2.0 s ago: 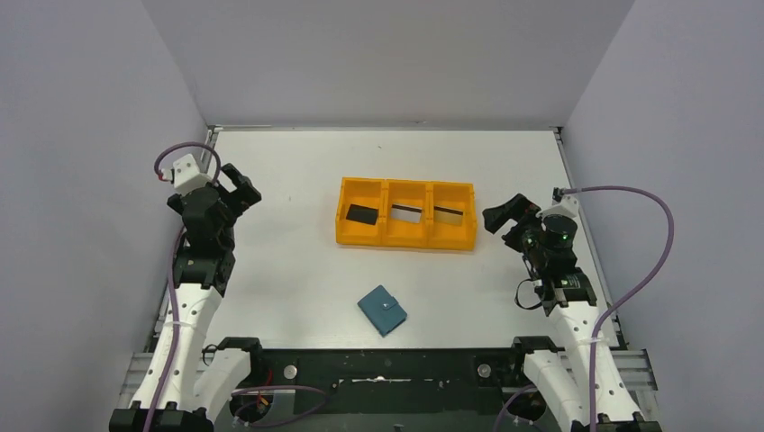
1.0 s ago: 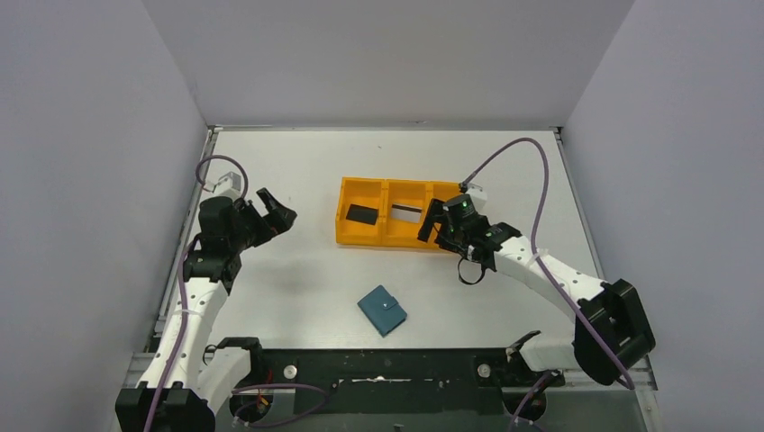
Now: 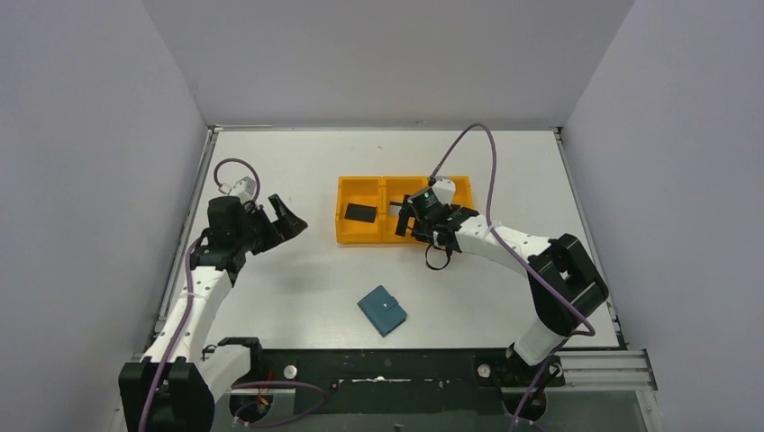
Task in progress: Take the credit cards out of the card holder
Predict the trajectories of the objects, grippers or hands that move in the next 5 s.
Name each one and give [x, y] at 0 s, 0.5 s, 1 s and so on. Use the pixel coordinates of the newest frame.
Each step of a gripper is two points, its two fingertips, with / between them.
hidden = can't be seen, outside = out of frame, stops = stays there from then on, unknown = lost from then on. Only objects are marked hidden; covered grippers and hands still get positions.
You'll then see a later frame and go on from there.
teal card holder: [382, 310] [382, 310] [382, 311] [384, 312] [384, 310] [384, 305] [388, 293] stops
robot's left gripper: [280, 236]/[305, 223] [278, 246]/[303, 231] [289, 256]/[310, 242] [314, 261]/[333, 252] [328, 281]/[349, 276] [329, 283]/[348, 277] [351, 293]/[368, 289] [375, 291]/[383, 289] stops
robot's right gripper: [400, 229]/[431, 236] [381, 279]/[407, 278] [375, 303]/[391, 298] [396, 291]/[404, 292] [385, 302]/[402, 301] [388, 304]/[399, 302] [393, 296]/[405, 297] [390, 281]/[403, 281] [390, 292]/[404, 292] [394, 291]/[404, 290] [398, 289]/[405, 290]

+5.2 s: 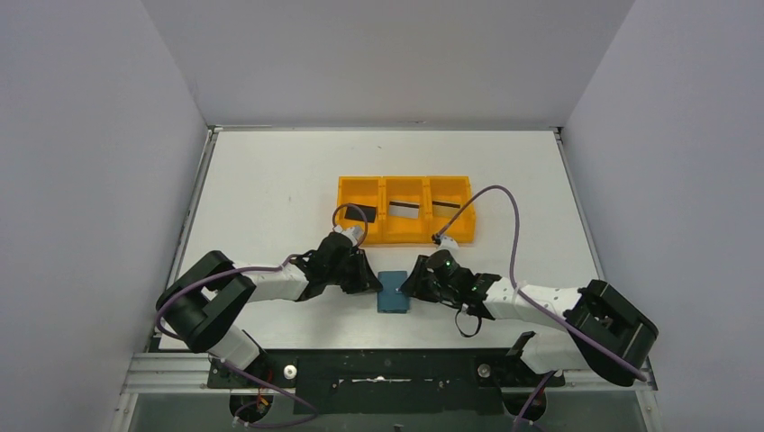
teal card holder: [393, 292] [393, 292] [393, 292] [393, 292] [393, 292] [392, 292] [392, 292] [393, 291] [382, 288] [362, 294] [376, 294]
robot's left gripper: [380, 287]/[382, 287] [381, 288]/[382, 287] [381, 288]/[382, 287] [380, 288]/[382, 287] [380, 288]/[381, 288] [379, 289]/[380, 289] [379, 289]/[380, 289] [373, 286]/[379, 285] [338, 269]/[362, 262] [320, 269]/[342, 259] [339, 281]/[356, 275]
robot's right gripper: [401, 289]/[407, 291] [388, 282]/[400, 281] [393, 292]/[403, 290] [396, 289]/[398, 289] [415, 281]/[416, 281] [415, 289]/[424, 290] [410, 291]/[414, 292] [411, 287]/[412, 287] [392, 277]/[392, 277] [383, 276]/[384, 276] [415, 299]/[416, 299]

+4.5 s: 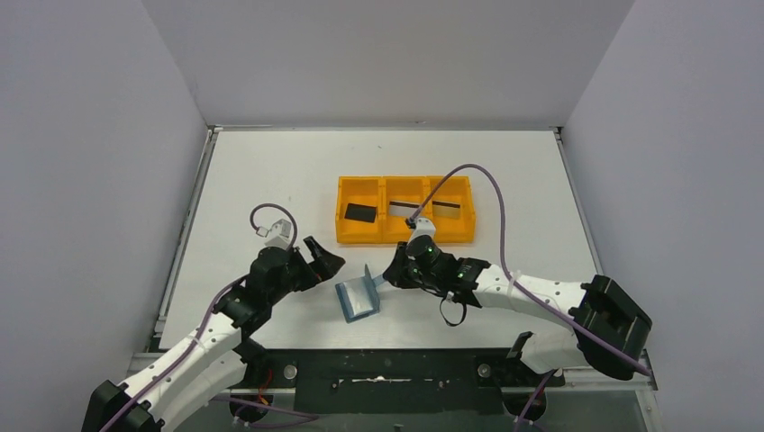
teal card holder: [361, 295] [376, 294] [387, 293] [376, 292] [373, 292] [374, 292] [376, 292] [376, 292] [376, 293] [381, 295] [389, 298]
robot's left gripper: [320, 270]/[343, 260] [340, 280]/[356, 275] [342, 269]/[358, 265] [335, 268]/[352, 263] [339, 272]/[355, 267] [358, 277]/[373, 274] [359, 282]/[374, 279] [363, 281]/[375, 279] [384, 283]/[395, 281] [396, 292]/[406, 291] [400, 293]/[409, 293]
robot's right gripper: [385, 276]/[385, 276] [416, 299]/[416, 299] [405, 288]/[406, 288] [380, 277]/[381, 277] [395, 281]/[396, 282] [407, 290]/[408, 290] [406, 290]/[407, 290] [406, 290]/[407, 290] [407, 290]/[407, 290] [414, 287]/[420, 289] [419, 275]/[426, 278]

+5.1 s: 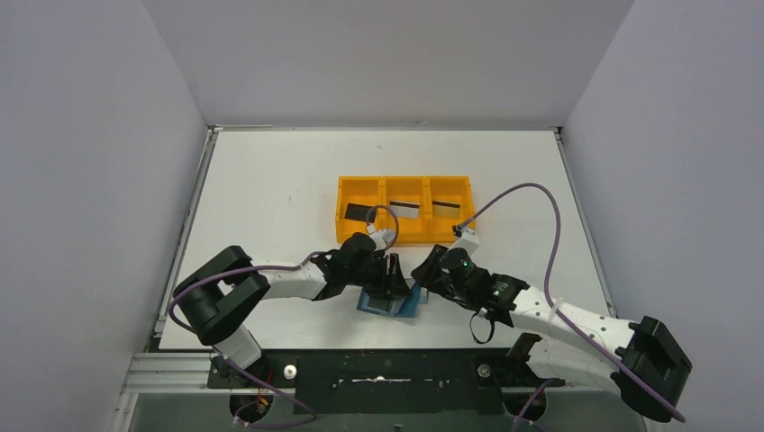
robot's left gripper: [401, 294]/[412, 294] [403, 299]/[413, 300] [401, 297]/[411, 298] [382, 290]/[397, 291] [376, 288]/[391, 289] [365, 290]/[374, 289] [363, 292]/[368, 291] [364, 292]/[369, 291] [363, 288]/[367, 288] [358, 282]/[366, 280] [364, 278]/[374, 276]
robot's right gripper: [412, 274]/[418, 276] [400, 274]/[403, 275] [407, 293]/[408, 294] [406, 299]/[408, 299] [395, 297]/[399, 298] [380, 286]/[387, 286] [377, 283]/[390, 283] [375, 285]/[390, 285] [381, 284]/[382, 284] stops

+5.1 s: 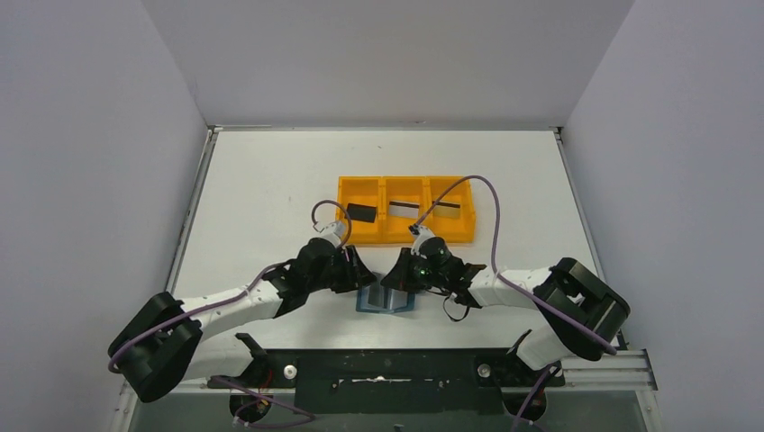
teal card holder: [386, 294] [384, 290] [378, 279] [373, 278] [372, 277] [371, 277] [369, 279] [368, 279] [367, 280] stops
robot's left gripper: [367, 280]/[376, 278] [378, 289]/[381, 289] [373, 279]/[373, 279] [372, 274]/[378, 274] [387, 279]/[396, 280] [377, 274]/[386, 275] [360, 274]/[371, 273] [366, 272]/[376, 271] [370, 281]/[375, 280] [371, 282]/[374, 281] [369, 287]/[371, 286]
robot's right gripper: [382, 283]/[382, 283] [385, 283]/[385, 283] [389, 276]/[399, 277] [393, 281]/[398, 281] [400, 276]/[405, 278] [395, 268]/[400, 269] [394, 283]/[397, 284] stops

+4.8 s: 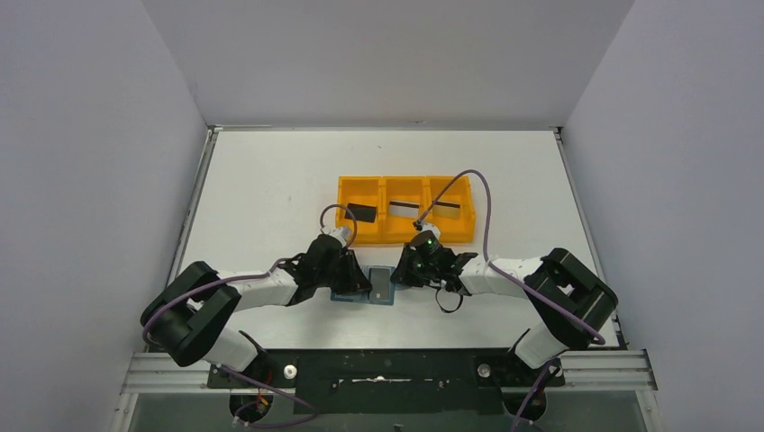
black credit card: [380, 284] [379, 284] [378, 283] [377, 284] [374, 284] [371, 284] [371, 283] [371, 283] [369, 282] stops

